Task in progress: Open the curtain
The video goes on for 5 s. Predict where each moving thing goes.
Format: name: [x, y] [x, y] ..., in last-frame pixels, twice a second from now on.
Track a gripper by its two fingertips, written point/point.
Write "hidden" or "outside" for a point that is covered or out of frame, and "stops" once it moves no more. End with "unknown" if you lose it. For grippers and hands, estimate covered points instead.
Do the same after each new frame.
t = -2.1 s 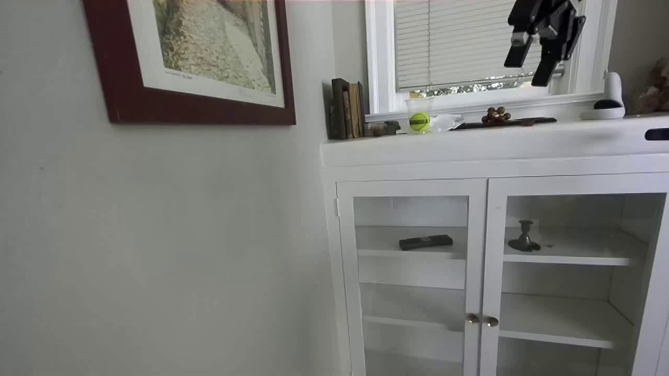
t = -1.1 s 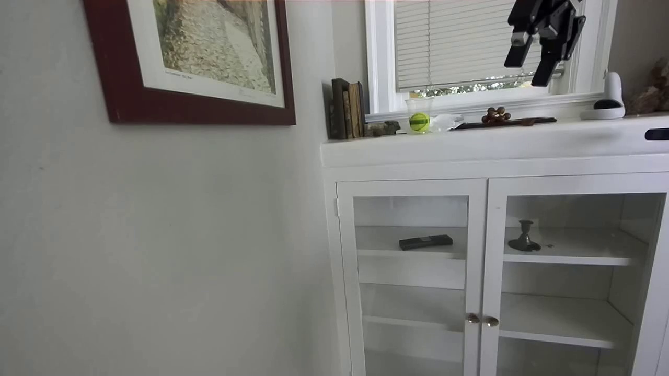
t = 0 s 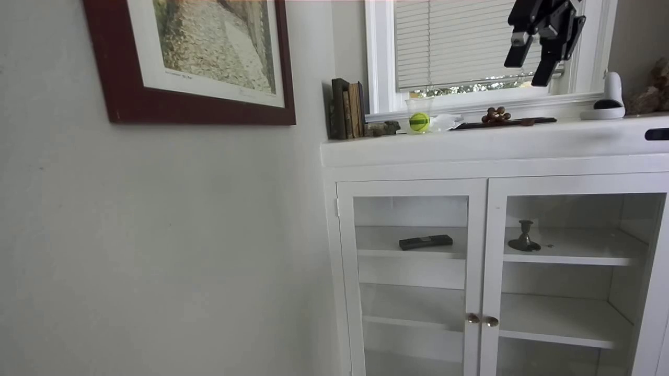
gripper: [537, 89]/[512, 73] [537, 89]/[512, 73] [540, 87]/[514, 72] [547, 54]/[516, 44] [541, 24]/[510, 20] [544, 13]/[512, 13] [555, 3]/[522, 6] [556, 0]/[523, 5] [570, 1]/[536, 7] [571, 7]/[538, 16] [568, 10]/[535, 17]

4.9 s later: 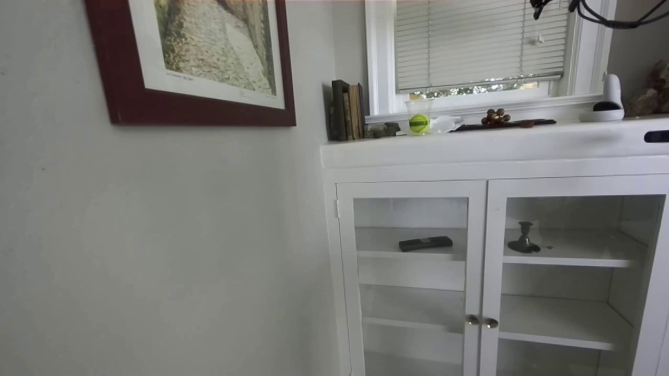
gripper: [569, 10]/[536, 17] [565, 10]/[533, 17] [562, 14]/[531, 20] [560, 15]/[530, 21] [558, 25]/[528, 31] [558, 25]/[528, 31] [556, 25]/[527, 31] [551, 28]/[527, 33] [541, 30]/[530, 32] [542, 29]/[531, 31] [537, 30]/[536, 30]

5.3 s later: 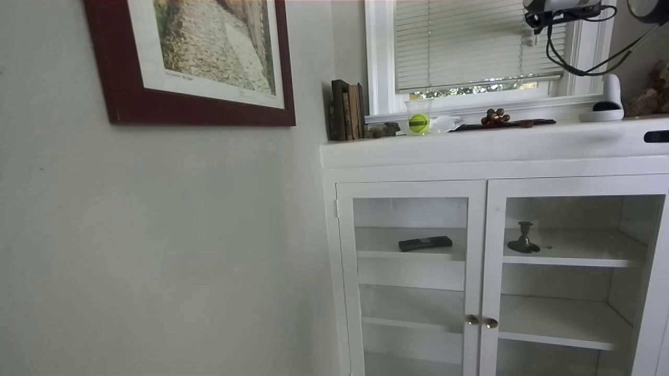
white window blinds: [480, 42] [480, 40] [479, 34] [479, 28] [478, 22] [477, 16] [476, 13] [475, 11] [472, 9] [463, 7] [450, 5]
white pull cord with tassels: [535, 28] [535, 31] [535, 38] [535, 45] [537, 52] [541, 58] [544, 61] [548, 62] [554, 65] [558, 67] [563, 68]
gripper: [536, 31]/[536, 31] [533, 36]/[533, 36] [531, 49]/[530, 49] [528, 64]/[528, 64] [533, 77]/[532, 77] [538, 87]/[537, 87] [541, 92]/[541, 92] [547, 94]/[546, 94] [553, 99]/[552, 99] [560, 101]/[560, 101] [563, 106]/[562, 106]

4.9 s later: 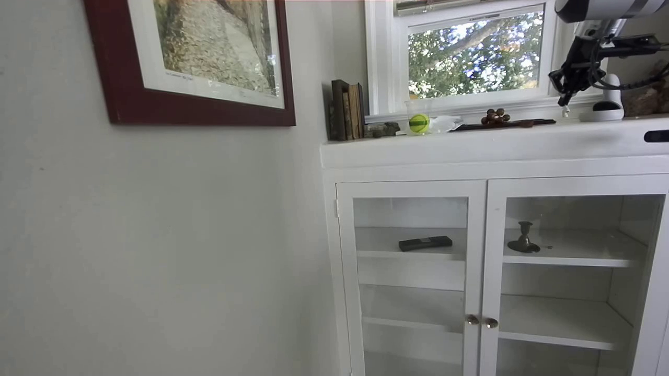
white window blinds: [455, 5] [424, 3] [409, 1] [404, 1] [404, 1] [412, 2] [416, 2] stops
white pull cord with tassels: [562, 68] [568, 70] [572, 72] [576, 72] [579, 71] [578, 69] [570, 65] [559, 60] [551, 63] [548, 65] [546, 67]
gripper: [562, 105]/[561, 105] [569, 112]/[568, 112] [573, 113]/[572, 113] [578, 113]/[577, 113] [584, 111]/[583, 112] [581, 106]/[580, 106] [580, 99]/[579, 99] [571, 73]/[571, 73] [562, 72]/[561, 72] [561, 80]/[560, 80] [566, 76]/[551, 78]

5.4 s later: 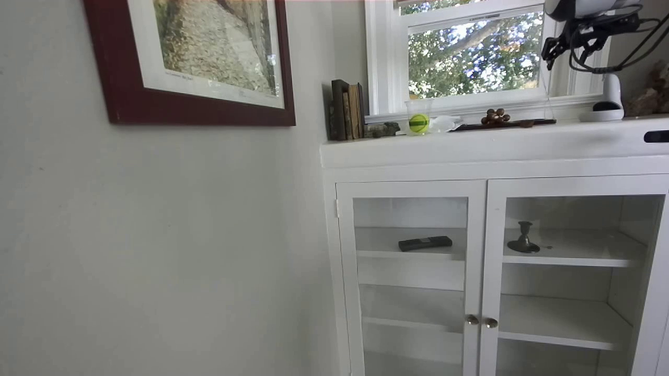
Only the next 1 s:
gripper: [578, 63]/[549, 68] [599, 30]/[561, 37] [612, 8]/[571, 16]

